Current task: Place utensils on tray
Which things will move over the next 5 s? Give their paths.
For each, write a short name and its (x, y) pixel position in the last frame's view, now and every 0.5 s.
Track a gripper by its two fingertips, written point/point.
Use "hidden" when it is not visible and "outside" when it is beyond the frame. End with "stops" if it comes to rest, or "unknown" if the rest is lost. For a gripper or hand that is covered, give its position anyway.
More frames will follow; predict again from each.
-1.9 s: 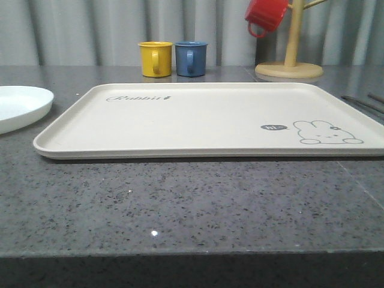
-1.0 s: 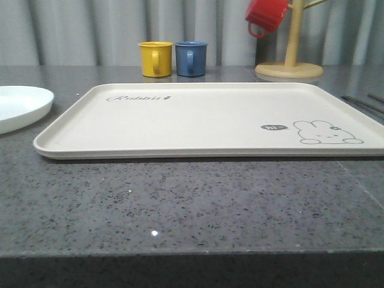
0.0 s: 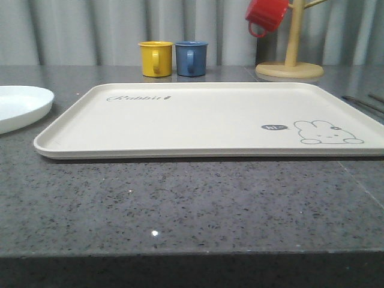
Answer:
white plate: (22, 107) (22, 107) (22, 107) (22, 107) (22, 107) (22, 107) (19, 93) (61, 97) (115, 107) (146, 112) (146, 112)
left gripper: outside outside outside outside (0, 102)/(3, 96) (1, 114)/(11, 128) (0, 96)/(7, 108) (58, 102)/(67, 113) (129, 115)/(141, 125) (160, 120)/(188, 140) (154, 26)/(179, 32)

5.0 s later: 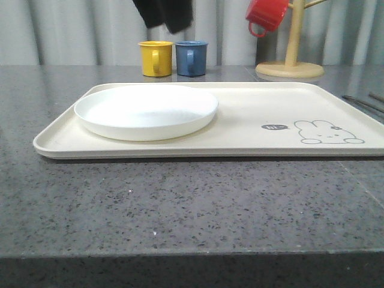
metal fork: (364, 104) (364, 104) (364, 104) (364, 104) (364, 104) (364, 104) (364, 104) (364, 104) (364, 104) (368, 81) (338, 82)
right gripper: outside outside outside outside outside outside outside (371, 108)/(383, 109) (376, 114)/(383, 115) (382, 94)/(383, 94) (345, 91)/(347, 90)

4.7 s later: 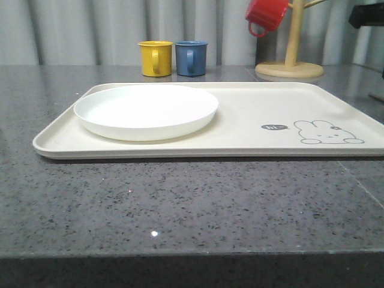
metal fork: (370, 68) (319, 90) (268, 113) (257, 118) stops
pair of metal chopsticks: (377, 98) (377, 98) (377, 98) (377, 98) (377, 98) (377, 98) (377, 98) (377, 98) hidden (362, 64) (317, 106)
right gripper: (383, 81)/(383, 81) (322, 96)/(326, 96) (260, 112)/(268, 111) (241, 116)/(257, 115) (271, 63)/(296, 65) outside outside outside outside (378, 79)/(383, 79) (313, 109)/(326, 110)

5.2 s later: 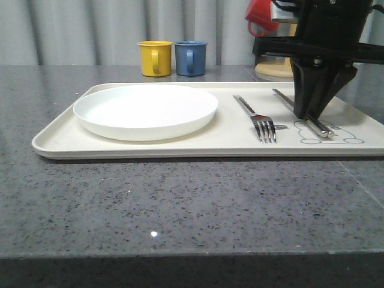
right gripper: (301, 118)/(313, 118) (300, 119)/(313, 120) (299, 120)/(313, 121) (303, 114)/(319, 115) (332, 90)/(349, 89) outside outside outside outside outside (382, 55)/(383, 56)

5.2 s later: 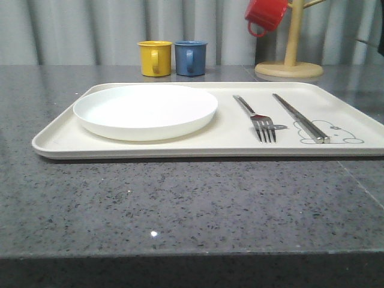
metal spoon: (370, 44) (348, 101) (346, 107) (345, 113) (344, 117) stops
right gripper: (382, 55)/(383, 56) (334, 96)/(342, 98) (336, 70)/(347, 72) (340, 43)/(352, 45) (342, 26)/(355, 29) outside outside outside outside outside outside

